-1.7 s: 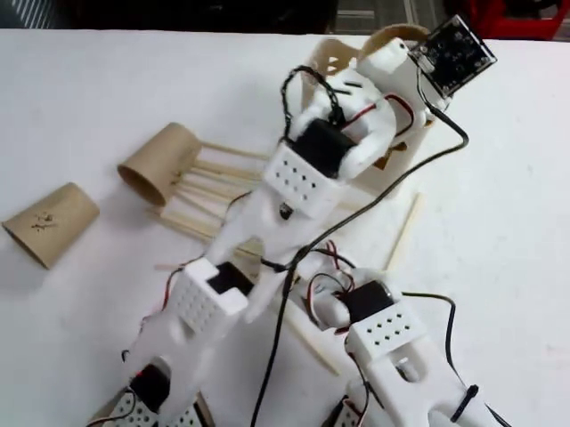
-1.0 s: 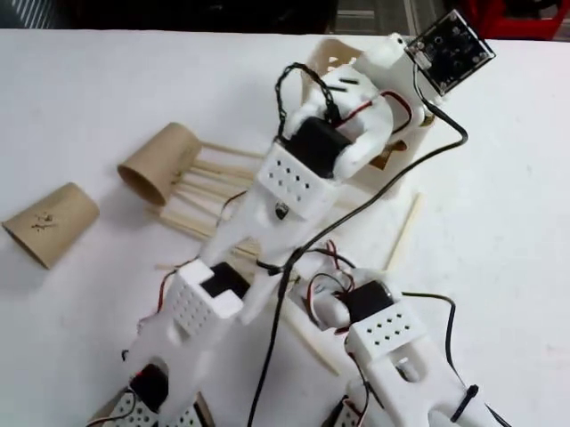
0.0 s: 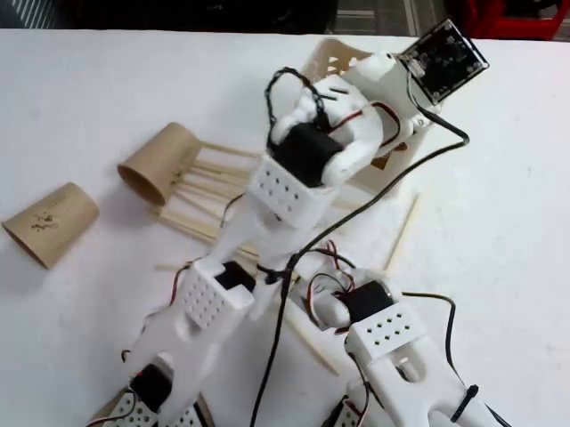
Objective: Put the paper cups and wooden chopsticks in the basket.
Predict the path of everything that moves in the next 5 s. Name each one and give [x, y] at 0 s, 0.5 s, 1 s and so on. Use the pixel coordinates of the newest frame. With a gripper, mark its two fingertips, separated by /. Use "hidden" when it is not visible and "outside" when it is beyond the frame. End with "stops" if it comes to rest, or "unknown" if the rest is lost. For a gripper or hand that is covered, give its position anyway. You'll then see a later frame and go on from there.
brown paper cup: [160, 164] [160, 164] [160, 164] [160, 164] [160, 163] [161, 160] [158, 156] [141, 139] [150, 93] [245, 62] [327, 53]
left gripper: [385, 76]/[403, 107] [264, 68]/[294, 91] [147, 73]/[189, 86] [90, 127]/[144, 128] [101, 161]/[159, 162] [119, 163]/[173, 172] [134, 162]/[181, 179] [135, 140]/[165, 161] [141, 97]/[167, 118] [230, 71]/[254, 97] [319, 61]/[338, 90]

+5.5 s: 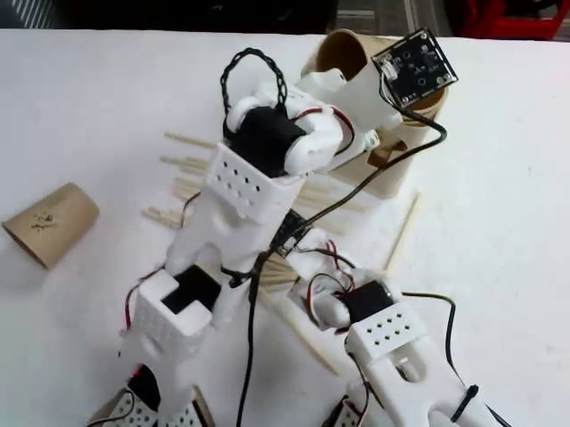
brown paper cup: [370, 63] [373, 69] [381, 62] [392, 54] [391, 58] [391, 64] [392, 74] [399, 99] hidden [400, 101] [400, 101]
left gripper: [358, 69]/[374, 98] [362, 73]/[378, 100] [371, 63]/[388, 93] [382, 58]/[401, 89] [397, 58]/[413, 91] [413, 56]/[421, 96] [426, 56]/[427, 101] [426, 62]/[424, 107] [361, 57]/[377, 95] [177, 68]/[212, 91] [39, 159]/[95, 158]

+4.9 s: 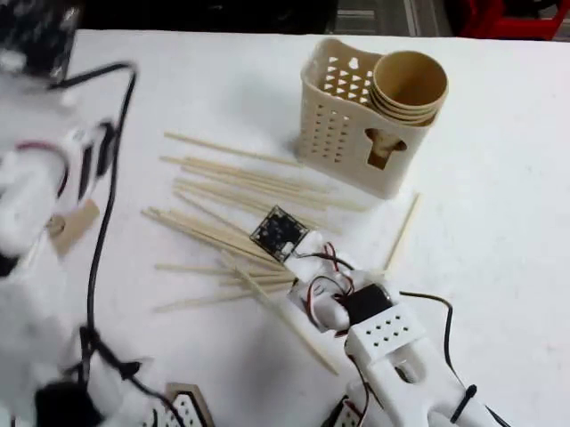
printed brown paper cup: [52, 224] [52, 224] [52, 224] [59, 220] [80, 196] [81, 157] [145, 96] [264, 45] [346, 40] [368, 50] [363, 51]
left gripper: [49, 142]/[107, 142] [0, 224]/[48, 221] [0, 242]/[45, 238] [20, 224]/[77, 226] [48, 198]/[92, 209] [66, 159]/[105, 177] [132, 102]/[160, 129] [248, 54]/[272, 82] [329, 48]/[348, 79] [352, 56]/[370, 87] [353, 54]/[372, 86]

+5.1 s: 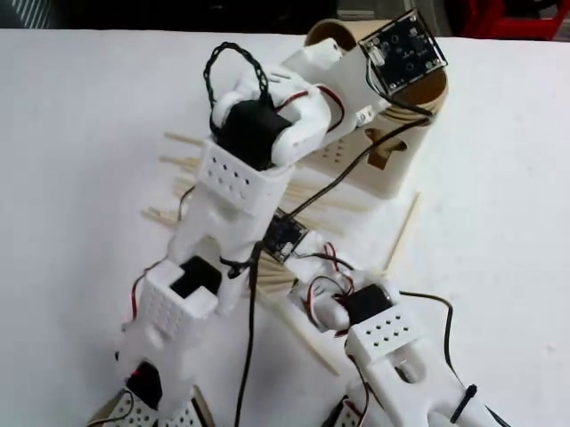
printed brown paper cup: [362, 52] [385, 61] [400, 93] stops
left gripper: [354, 53]/[372, 85] [387, 59]/[405, 91] [415, 61]/[419, 103] [392, 64]/[406, 101] [381, 60]/[399, 98] [371, 57]/[391, 95] [302, 84]/[327, 115] [195, 132]/[226, 151] [131, 179]/[162, 189] [96, 224]/[123, 229] [95, 239]/[123, 242]
right gripper: [295, 284]/[302, 275] [295, 284]/[302, 275] [295, 284]/[302, 275] [295, 284]/[302, 275] [295, 284]/[302, 275] [295, 284]/[302, 275] [295, 284]/[302, 275] [295, 284]/[302, 275] [295, 284]/[302, 275] [295, 284]/[302, 275] [277, 270]/[287, 256]

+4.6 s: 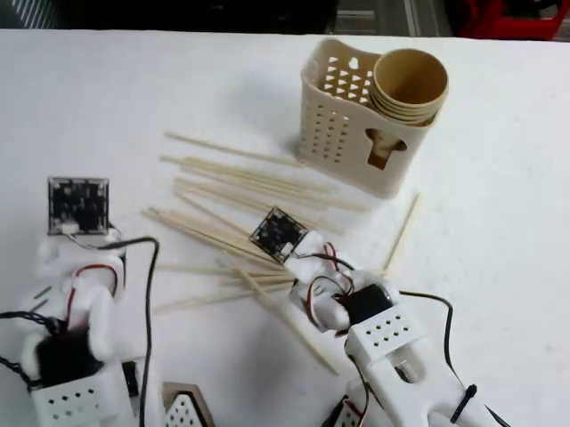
wooden chopstick: [221, 236] [221, 236] [221, 236] [221, 236] [223, 236] [231, 235] [241, 176] [252, 103] [322, 56] [354, 58] [338, 61]
wooden chopstick: [240, 239] [240, 239] [240, 239] [240, 239] [241, 239] [246, 239] [256, 189] [266, 125] [326, 71] [356, 70] [340, 69]
left gripper: [89, 233]/[116, 237] [97, 240]/[125, 244] [104, 246]/[132, 249] [105, 246]/[134, 249] [106, 246]/[135, 249] stops
right gripper: [295, 284]/[302, 275] [273, 266]/[284, 252] [249, 251]/[264, 231] [226, 247]/[244, 223] [228, 248]/[244, 226] [235, 243]/[243, 232] [250, 195]/[256, 188] [265, 137]/[273, 131] [316, 47]/[327, 47] [348, 37]/[358, 37] [331, 36]/[343, 39]

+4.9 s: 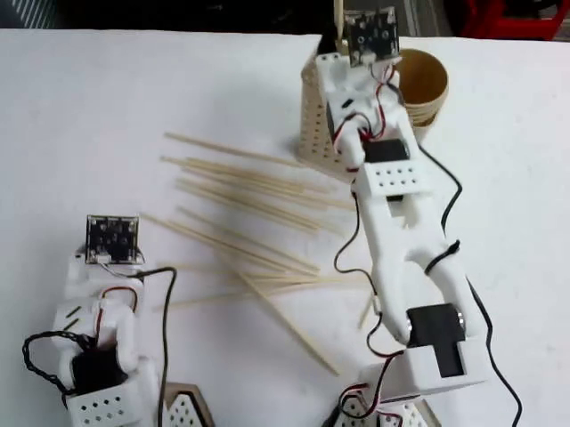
wooden chopstick: [338, 59] [334, 68] [330, 78] stops
wooden chopstick: [340, 68] [339, 74] [338, 81] stops
wooden chopstick: [281, 314] [281, 314] [281, 314] [281, 314] [281, 314] [281, 314] [281, 314] [283, 309] [286, 301] [297, 309] [299, 317]
wooden chopstick: [232, 271] [232, 271] [232, 271] [232, 271] [232, 271] [232, 271] [232, 271] [230, 276] [227, 283] stops
right gripper: [331, 34]/[343, 37] [329, 43]/[345, 44] [326, 52]/[347, 52] [331, 69]/[353, 69] [285, 169]/[305, 157] [258, 254]/[273, 235] [252, 298]/[267, 275] [251, 303]/[264, 280] [251, 296]/[262, 275] [257, 301]/[268, 280] [257, 301]/[268, 281]

